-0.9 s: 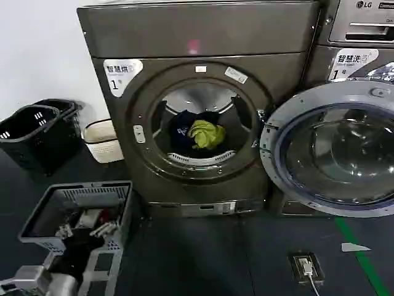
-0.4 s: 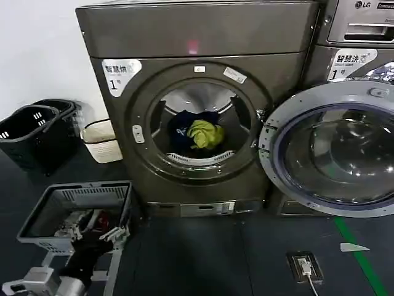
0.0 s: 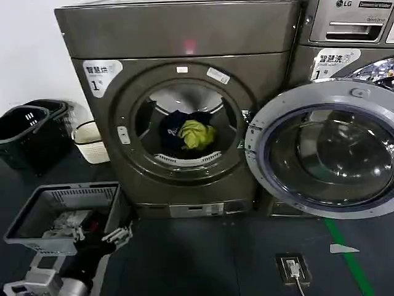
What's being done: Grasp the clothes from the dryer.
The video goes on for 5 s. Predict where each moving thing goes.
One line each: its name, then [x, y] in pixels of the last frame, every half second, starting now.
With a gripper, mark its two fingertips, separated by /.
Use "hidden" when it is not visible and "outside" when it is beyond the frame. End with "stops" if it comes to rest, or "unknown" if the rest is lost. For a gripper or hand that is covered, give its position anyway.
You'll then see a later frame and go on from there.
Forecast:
yellow-green garment: [197, 134] [190, 136] [184, 136] [181, 137] [180, 142] [181, 148] [182, 155] [180, 165] [178, 174] [177, 183] [178, 187]
robot's left gripper: [110, 199]/[136, 200] [113, 200]/[140, 202] [116, 199]/[142, 202] [119, 197]/[145, 200] [123, 195]/[149, 199] [124, 194]/[150, 199] [124, 194]/[149, 199] [123, 195]/[149, 199] [124, 195]/[150, 199] [124, 195]/[150, 199] [126, 190]/[151, 194]

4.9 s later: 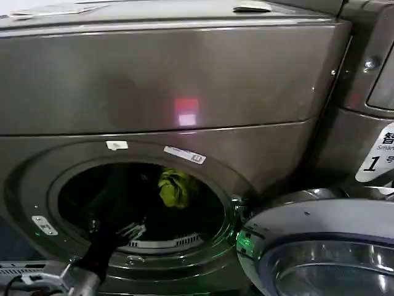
robot's left gripper: [125, 192]/[150, 196] [138, 171]/[160, 173] [153, 143]/[173, 144] [162, 128]/[180, 129] [172, 118]/[189, 120] [200, 128]/[212, 137] [202, 150]/[208, 165] [193, 165]/[194, 181] [190, 178]/[190, 178] [196, 175]/[196, 175] [209, 145]/[209, 145]

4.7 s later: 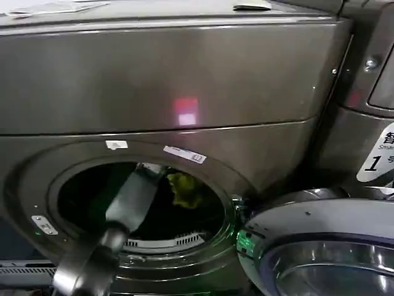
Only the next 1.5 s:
yellow-green garment: [183, 188] [175, 184] [167, 180] [158, 176]
robot's left gripper: [203, 165]/[203, 165] [205, 135]/[205, 135] [177, 128]/[177, 128] [167, 142]/[167, 142]

